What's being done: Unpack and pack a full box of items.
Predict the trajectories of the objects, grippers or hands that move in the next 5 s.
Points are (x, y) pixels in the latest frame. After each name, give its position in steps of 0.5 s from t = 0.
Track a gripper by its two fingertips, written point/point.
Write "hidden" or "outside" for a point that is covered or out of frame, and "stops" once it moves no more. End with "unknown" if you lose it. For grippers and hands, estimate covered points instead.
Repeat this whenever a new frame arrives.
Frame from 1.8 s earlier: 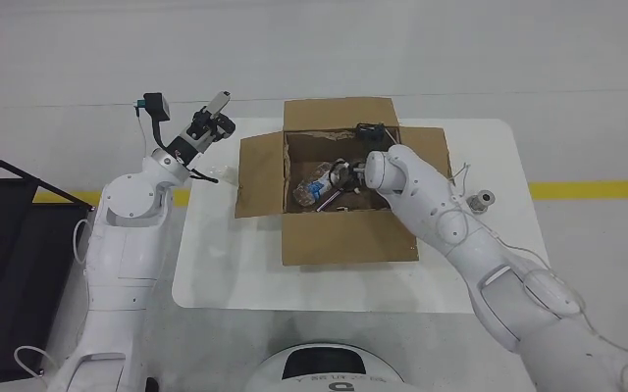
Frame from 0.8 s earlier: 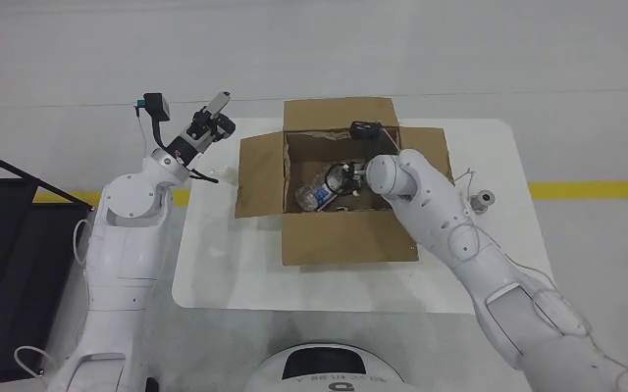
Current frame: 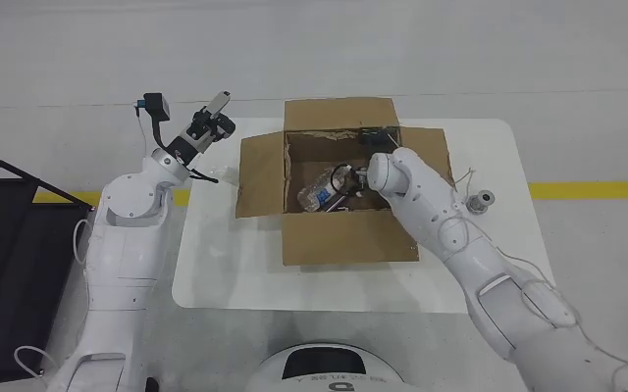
metal rod: (347, 192) (347, 192) (347, 192) (347, 192) (347, 192) (348, 193) (348, 194) (348, 193) (347, 187) (351, 176) (377, 162)
robot's right gripper: (346, 175)/(380, 178) (355, 167)/(380, 171) (344, 171)/(368, 174) (344, 171)/(368, 174) (344, 171)/(368, 174) (334, 180)/(378, 185) (341, 185)/(365, 187) (343, 185)/(358, 187) (343, 180)/(349, 181) (347, 174)/(351, 174) (364, 147)/(368, 147)

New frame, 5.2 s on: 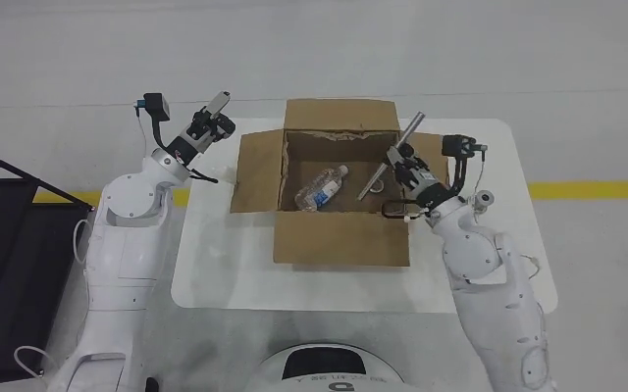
metal rod: (391, 156) (417, 165) (450, 185) (482, 206) (488, 223) (481, 226) (480, 223) (479, 221) (477, 219) (476, 218) hidden
robot's right gripper: (389, 147)/(392, 148) (415, 157)/(417, 156) (465, 169)/(464, 169) (507, 199)/(505, 200) (493, 216)/(492, 219) (484, 216)/(484, 219) (485, 214)/(484, 217) (486, 210)/(485, 220) (492, 208)/(491, 218) (502, 190)/(497, 200) (474, 173)/(478, 184)

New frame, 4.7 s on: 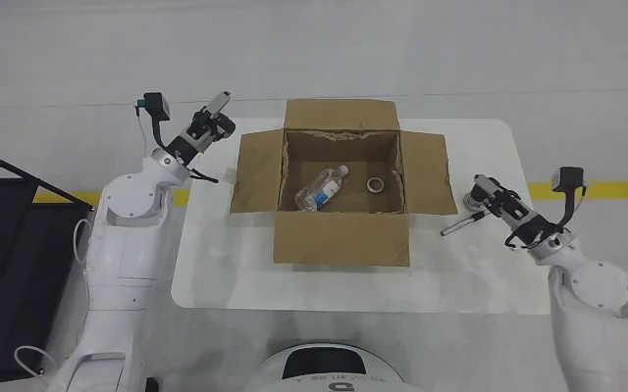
robot's right gripper: (476, 176)/(477, 183) (474, 174)/(479, 186) (388, 186)/(429, 166) (326, 183)/(372, 163) (322, 189)/(370, 171) (331, 186)/(380, 178) (339, 186)/(385, 176) (336, 191)/(380, 179) (332, 184)/(377, 170) (341, 186)/(383, 176) (348, 185)/(373, 179)

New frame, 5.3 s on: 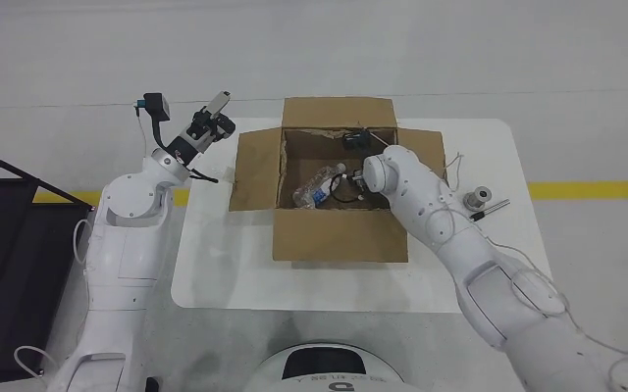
small metal ring: hidden (360, 171) (411, 167) (464, 220) (474, 239) (481, 234) (484, 231) (487, 233) hidden hidden (487, 233)
robot's right gripper: (350, 179)/(366, 176) (352, 173)/(369, 169) (397, 166)/(417, 164) (460, 221)/(475, 228) (466, 232)/(478, 242) (473, 226)/(485, 237) (474, 218)/(493, 237) (478, 206)/(501, 230) (447, 211)/(480, 208) (437, 208)/(466, 201) (311, 193)/(360, 178)

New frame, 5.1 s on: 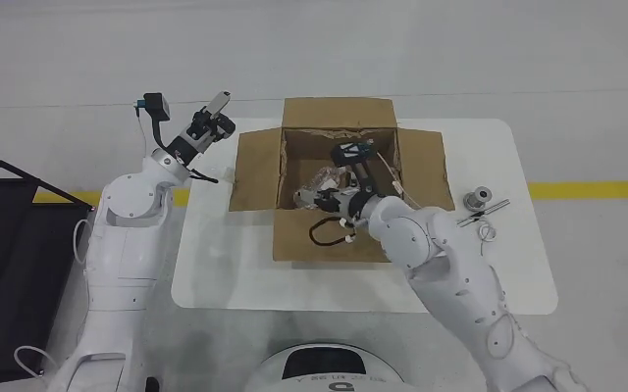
open cardboard box: (339, 178) (339, 178) (341, 179) (344, 195) stops
clear plastic bottle: (319, 187) (319, 187) (319, 188) (322, 201) (324, 206) (323, 207) (322, 208) (321, 209) (322, 206) (337, 196) (371, 178)
robot's right gripper: (298, 194)/(348, 180) (288, 181)/(343, 178) (293, 206)/(344, 200) (302, 229)/(354, 219) (292, 199)/(344, 197) (302, 186)/(352, 191) (308, 190)/(355, 204) (303, 194)/(348, 208) (308, 194)/(337, 205) (319, 179)/(347, 191) (362, 158)/(388, 169)

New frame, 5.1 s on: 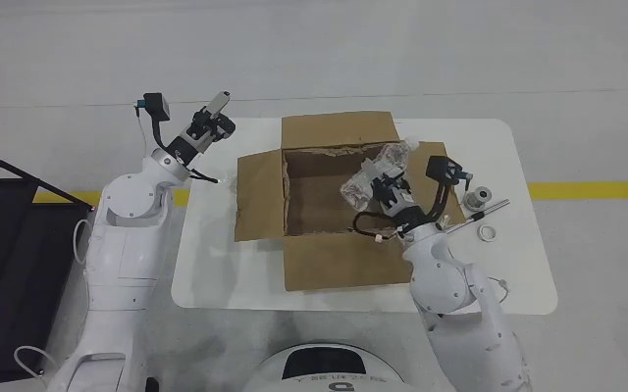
clear plastic bottle: (378, 174) (441, 204) (521, 241) (508, 250) (494, 258) (487, 257) (486, 251) stops
robot's right gripper: (363, 160)/(388, 170) (413, 155)/(428, 169) (534, 221)/(525, 240) (494, 242)/(502, 272) (494, 244)/(507, 277) (502, 220)/(521, 268) (451, 199)/(473, 225) (390, 171)/(436, 174) (301, 204)/(354, 182) (298, 214)/(342, 189) (305, 220)/(337, 200)

